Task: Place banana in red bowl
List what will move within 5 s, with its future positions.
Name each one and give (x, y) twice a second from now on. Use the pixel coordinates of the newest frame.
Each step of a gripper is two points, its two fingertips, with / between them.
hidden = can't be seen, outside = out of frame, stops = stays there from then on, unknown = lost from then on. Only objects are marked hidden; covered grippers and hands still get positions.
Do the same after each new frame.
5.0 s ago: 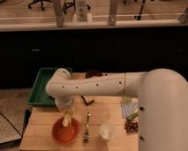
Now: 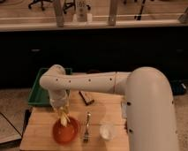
banana: (64, 118) (63, 119) (63, 119) (64, 124) (66, 129) stops
robot's right gripper: (63, 115)/(61, 116) (65, 115)/(58, 118) (71, 113)/(51, 120) (72, 113)/(49, 120) (73, 113)/(50, 120) stops

